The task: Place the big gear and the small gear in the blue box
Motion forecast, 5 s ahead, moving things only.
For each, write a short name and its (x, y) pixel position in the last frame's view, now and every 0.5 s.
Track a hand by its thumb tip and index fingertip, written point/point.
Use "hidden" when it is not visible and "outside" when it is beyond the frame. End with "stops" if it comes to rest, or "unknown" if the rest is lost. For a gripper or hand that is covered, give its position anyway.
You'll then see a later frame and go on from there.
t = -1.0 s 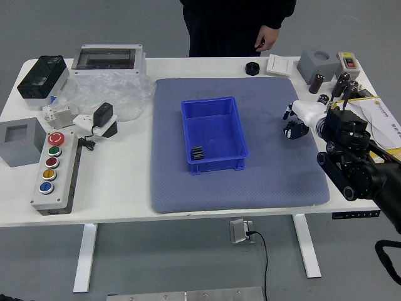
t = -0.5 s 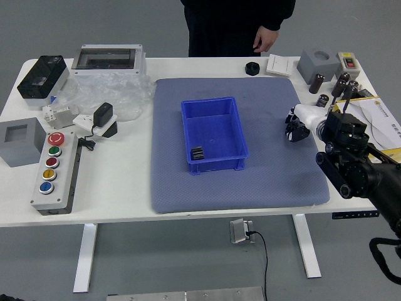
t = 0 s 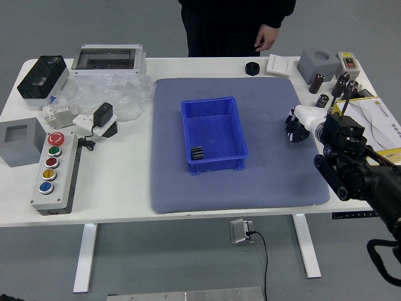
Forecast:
small black gear: (293, 126) (294, 126) (295, 121) (291, 110) (270, 100) (226, 104) (210, 140) (208, 138) (208, 138) (208, 138) (205, 138)
white and black robot hand: (289, 134)/(287, 124) (289, 134)/(288, 124) (291, 130)/(290, 120) (287, 118)/(286, 110) (266, 107)/(264, 100) (224, 111)/(219, 103) (209, 126)/(207, 100) (235, 100)/(249, 65) (299, 56)/(307, 41) (341, 36)/(332, 28) (353, 21)/(336, 19)
human hand on the left: outside outside outside outside outside outside outside (139, 58)/(131, 66) (155, 88)/(141, 99) (162, 120)/(150, 129) (156, 129)/(148, 134)
human hand on the right: (255, 47)/(256, 51) (252, 45)/(254, 50) (252, 43)/(253, 48) (253, 43)/(254, 47) (252, 43)/(253, 47) (251, 41)/(252, 45) (249, 39)/(249, 42) (262, 36)/(262, 41) (282, 74)/(294, 84) (292, 111)/(309, 120) (287, 118)/(302, 124)

